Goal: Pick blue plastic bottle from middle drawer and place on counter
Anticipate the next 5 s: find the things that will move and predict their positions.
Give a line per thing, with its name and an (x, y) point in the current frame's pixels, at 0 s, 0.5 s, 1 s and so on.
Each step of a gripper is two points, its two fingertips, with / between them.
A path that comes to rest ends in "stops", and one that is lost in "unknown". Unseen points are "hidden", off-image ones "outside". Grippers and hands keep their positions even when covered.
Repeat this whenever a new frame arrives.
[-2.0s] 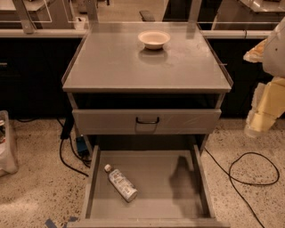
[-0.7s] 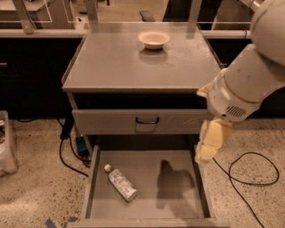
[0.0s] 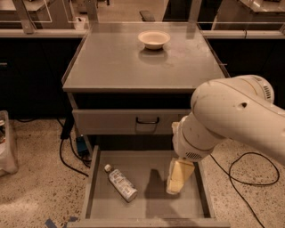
robot gripper with yellow fingers: (172, 192)/(172, 171) (164, 191)/(165, 170) (154, 185)/(155, 164) (149, 184)/(150, 164) (149, 195)/(150, 175) (140, 199)/(143, 178) (137, 200)/(141, 179) (131, 201)/(136, 180) (121, 203)/(127, 181) (116, 206)/(122, 183) (114, 206)/(120, 183)

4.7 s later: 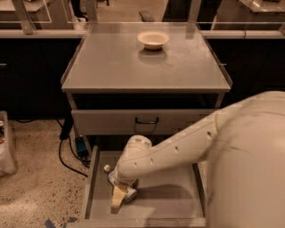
clear plastic bottle with blue label: (122, 184) (122, 184) (122, 184) (122, 184) (122, 184) (122, 184) (119, 188) (117, 192) (117, 192) (117, 191) (118, 188)
robot gripper with yellow fingers: (115, 206)/(121, 183) (113, 206)/(120, 183) (115, 205)/(122, 182) (115, 206)/(122, 183) (108, 212)/(118, 185) (110, 212)/(119, 186) (112, 206)/(118, 187) (114, 200)/(118, 188) (114, 200)/(118, 188) (114, 200)/(118, 187) (115, 197)/(118, 184)

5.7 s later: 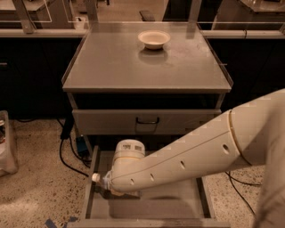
clear plastic bottle with blue label: (118, 184) (121, 179) (121, 172) (121, 164) (120, 156) (120, 153) (114, 135) (108, 116) (105, 110) (102, 105) (101, 93)
robot gripper with yellow fingers: (116, 194)/(119, 180) (118, 189)/(122, 174) (119, 182)/(123, 167) (118, 176)/(123, 159) (118, 169)/(123, 151) (117, 166)/(122, 148) (112, 149)/(117, 129) (106, 130)/(111, 109) (103, 124)/(108, 104) (101, 119)/(105, 98) (100, 105)/(104, 86)

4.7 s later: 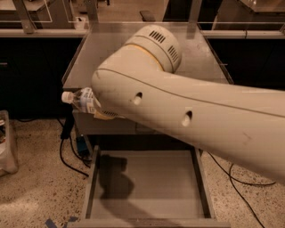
clear plastic bottle with blue label: (102, 103) (101, 88) (109, 77) (123, 68) (129, 66) (128, 66) (127, 66) (128, 67) (128, 67) (128, 68) (127, 70)
robot gripper with yellow fingers: (100, 117)/(104, 96) (100, 99)/(104, 81) (109, 87)/(112, 71) (123, 78)/(126, 62) (128, 74)/(131, 59) (128, 74)/(131, 60) (127, 73)/(130, 60) (128, 75)/(131, 61) (128, 74)/(131, 61) (128, 78)/(131, 60) (126, 89)/(131, 59)

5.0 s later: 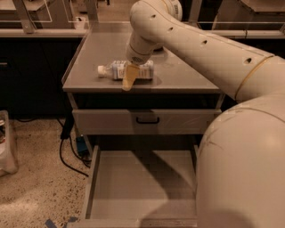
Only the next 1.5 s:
robot gripper with yellow fingers: (126, 89)/(131, 59) (128, 87)/(133, 57) (138, 78)/(142, 51) (145, 71)/(149, 45)

